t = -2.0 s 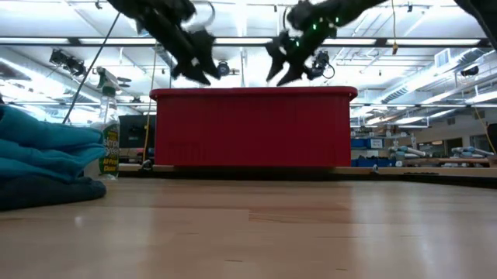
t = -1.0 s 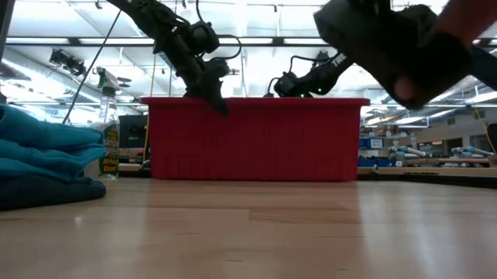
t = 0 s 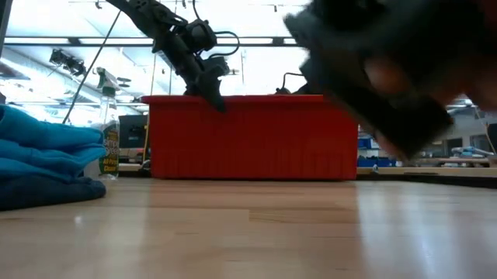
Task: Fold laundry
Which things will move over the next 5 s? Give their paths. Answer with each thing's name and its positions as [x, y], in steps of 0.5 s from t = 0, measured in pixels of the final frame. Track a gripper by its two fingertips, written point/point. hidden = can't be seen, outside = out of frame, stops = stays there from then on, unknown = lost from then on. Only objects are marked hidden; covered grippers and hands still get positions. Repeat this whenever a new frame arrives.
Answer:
white shirt: hidden [264, 93] [292, 45] [313, 27] [324, 73] [360, 104] [374, 99] [350, 91] [303, 92] [304, 129] [327, 159]
robot's left gripper: [216, 121]/[223, 119] [216, 121]/[222, 118] [222, 66]/[229, 61] [230, 9]/outside [227, 2]/outside [249, 49]/[254, 26] [298, 35]/[302, 12] [301, 45]/[302, 42] outside [258, 82]/[258, 80] [265, 153]/[273, 147]
robot's right gripper: [249, 158]/[251, 159] [256, 62]/[257, 62] outside outside outside outside outside outside [332, 31]/[333, 31] [364, 99]/[364, 102] [375, 151]/[380, 156]

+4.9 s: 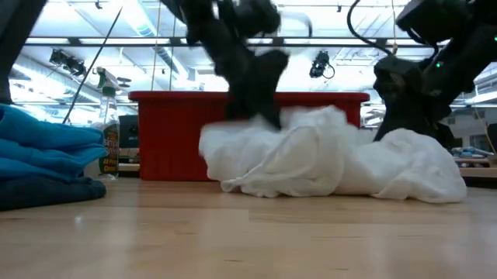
white shirt: [326, 159] [330, 161] [330, 161] [330, 163] [333, 161] [334, 124] [327, 71] [291, 97] [272, 147] [252, 174] [252, 176]
robot's left gripper: [276, 134]/[282, 129] [265, 100]/[274, 85] [290, 76]/[297, 55] [306, 134]/[328, 113] [310, 158]/[317, 153] outside outside outside [125, 13]/[126, 11] [103, 79]/[115, 54] [102, 125]/[123, 112]
robot's right gripper: [374, 150]/[377, 153] [371, 139]/[384, 152] [355, 93]/[363, 109] [421, 117]/[431, 134] [417, 179]/[427, 187] [458, 81]/[458, 81] outside outside outside outside outside

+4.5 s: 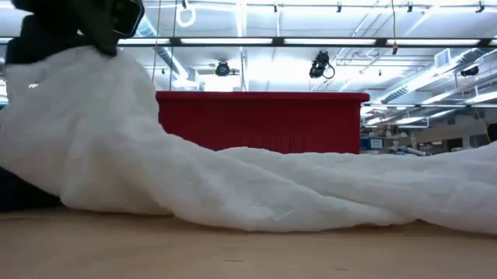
white shirt: [252, 174] [252, 176] [252, 179] [259, 178] [268, 174] [268, 174] [268, 174] [278, 156] [290, 133] [288, 107] [285, 100]
robot's left gripper: [103, 79]/[115, 54] [102, 125]/[123, 112] [135, 185]/[151, 184] [171, 184]/[186, 181] [175, 153]/[187, 149] [144, 178]/[158, 174] [145, 188]/[160, 181] [175, 183]/[175, 183] [185, 74]/[185, 74] [151, 7]/[151, 7] outside
robot's right gripper: outside outside [456, 163]/[465, 170] [412, 192]/[422, 192] [397, 160]/[408, 163] [421, 149]/[434, 155] [446, 177]/[468, 183] [445, 188]/[447, 189] [410, 77]/[411, 77] [413, 30]/[414, 30] [402, 1]/[403, 2]

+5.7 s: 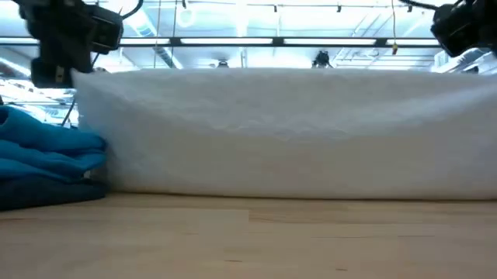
white shirt: [299, 132] [311, 160] [311, 170] [320, 176] [330, 182] [343, 191] [346, 195] [346, 195] [365, 201] [373, 203] [375, 203]
robot's left gripper: [93, 77]/[93, 77] [168, 130]/[168, 130] [184, 124]/[190, 119] [195, 100]/[200, 91] [199, 151]/[204, 144] [223, 129]/[224, 121] [179, 104]/[184, 90] [146, 165]/[175, 145] [177, 195]/[203, 176] [183, 192]/[206, 174] [217, 195]/[236, 178]
robot's right gripper: outside [453, 132]/[454, 132] [404, 117]/[420, 118] [371, 143]/[380, 146] [434, 193]/[450, 195] [407, 91]/[429, 113] [297, 125]/[308, 138] [282, 153]/[294, 170] [342, 179]/[349, 192] [328, 145]/[342, 159] [283, 170]/[299, 193]

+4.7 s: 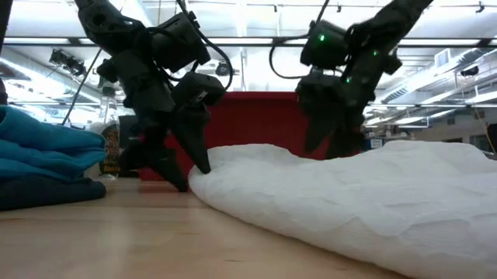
white shirt: [373, 203] [377, 203] [371, 177] [304, 115] [278, 89] [334, 107] [342, 159] [307, 159] [306, 162] [305, 166] [304, 169]
robot's left gripper: [190, 190]/[211, 172] [227, 204]/[240, 193] [247, 131]/[248, 130] outside outside outside [259, 137]/[261, 137] [247, 109]/[251, 106] [219, 94]/[223, 92] [236, 90]/[234, 87] [250, 128]/[237, 134]
robot's right gripper: [307, 153]/[323, 173] [280, 180]/[293, 197] [291, 130]/[292, 134] outside outside [348, 5]/[348, 11] [331, 139]/[334, 143] [318, 111]/[333, 139] [330, 95]/[339, 117] [394, 99]/[364, 109] [405, 167]/[357, 154]

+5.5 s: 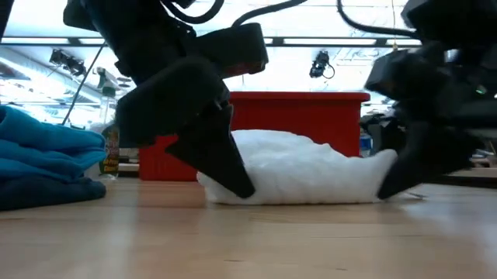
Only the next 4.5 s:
white shirt: [304, 170] [319, 110] [302, 139] [299, 157] [306, 156] [326, 159] [414, 163] [485, 163] [492, 163] [492, 163]
robot's left gripper: [249, 184]/[250, 191] outside [247, 143]/[247, 142] [242, 150]/[243, 149] [240, 153]/[249, 142] [233, 130]/[246, 112] [215, 114]/[226, 98] [227, 99]/[239, 79] [249, 44]/[259, 23] [223, 70]/[232, 62]
robot's right gripper: [385, 198]/[366, 191] [388, 42]/[384, 48] [341, 161]/[343, 164] [314, 105]/[322, 125] [294, 101]/[290, 109] [266, 153]/[261, 158] [429, 158]/[408, 173] outside outside/[470, 61] [282, 26]/[284, 46]

